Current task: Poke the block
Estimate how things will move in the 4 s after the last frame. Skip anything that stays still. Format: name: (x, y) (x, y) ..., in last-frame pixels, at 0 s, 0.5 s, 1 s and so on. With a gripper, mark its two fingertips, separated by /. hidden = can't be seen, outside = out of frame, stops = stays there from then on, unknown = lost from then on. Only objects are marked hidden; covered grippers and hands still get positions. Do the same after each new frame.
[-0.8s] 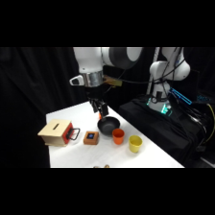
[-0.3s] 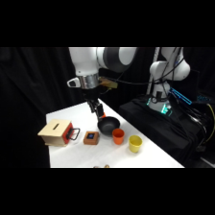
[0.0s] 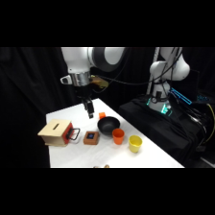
gripper: (87, 109)/(91, 117) (81, 111)/(82, 115) (82, 117)/(82, 117) (83, 124)/(83, 125) (87, 131)/(87, 131) (90, 134)/(90, 134) (90, 132)/(90, 132) (90, 120)/(91, 124) (88, 109)/(90, 116)

